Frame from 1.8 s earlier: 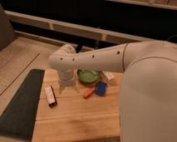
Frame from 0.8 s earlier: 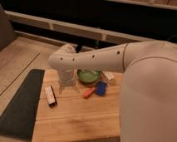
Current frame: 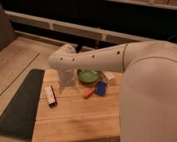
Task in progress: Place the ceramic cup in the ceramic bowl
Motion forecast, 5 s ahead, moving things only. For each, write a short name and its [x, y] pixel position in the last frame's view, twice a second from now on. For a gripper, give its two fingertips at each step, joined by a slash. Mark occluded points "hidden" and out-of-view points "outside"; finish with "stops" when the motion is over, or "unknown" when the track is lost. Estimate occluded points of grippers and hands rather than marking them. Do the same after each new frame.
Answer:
robot's right gripper: [62, 93]/[79, 91] [66, 90]/[83, 87] [70, 82]/[87, 80] [73, 75]/[89, 74] [71, 71]/[87, 70] [69, 68]/[84, 66] [70, 66]/[84, 64] [71, 64]/[84, 62] [68, 63]/[81, 61] [68, 64]/[82, 62] [68, 65]/[82, 63]

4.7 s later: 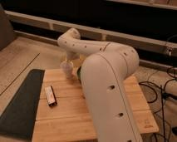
translucent white cup: [67, 70] [67, 70] [67, 70] [67, 70] [67, 70] [67, 70] [67, 70] [67, 70] [67, 70] [67, 69] [66, 65]
robot's right gripper: [68, 64]/[82, 62] [69, 65]/[82, 63] [69, 66]/[82, 64] [68, 66]/[81, 64] [68, 67]/[80, 65] [67, 68]/[80, 66] [67, 68]/[80, 66] [67, 69]/[79, 67] [72, 69]/[74, 68] [73, 68]/[73, 68] [71, 64]/[72, 63]

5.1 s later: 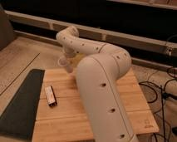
translucent white cup: [65, 65] [67, 63] [73, 67] [78, 68] [83, 68] [87, 67] [89, 65] [89, 64] [87, 64] stops
robot's right gripper: [71, 62]/[72, 62] [74, 61]/[75, 61] [79, 65]/[80, 65] [84, 66]/[85, 66] [90, 67]/[91, 68] [94, 66]/[95, 66] [96, 64]/[97, 65] [94, 64]/[95, 65] [93, 64]/[94, 64] [92, 64]/[93, 65] [91, 64]/[92, 64]

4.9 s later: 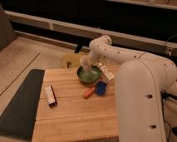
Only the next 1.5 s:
translucent white cup: [86, 64] [85, 65] [85, 66] [84, 68]
robot's right gripper: [92, 64]/[93, 65] [90, 65]/[91, 65] [88, 66]/[91, 66] [84, 67]/[96, 70]

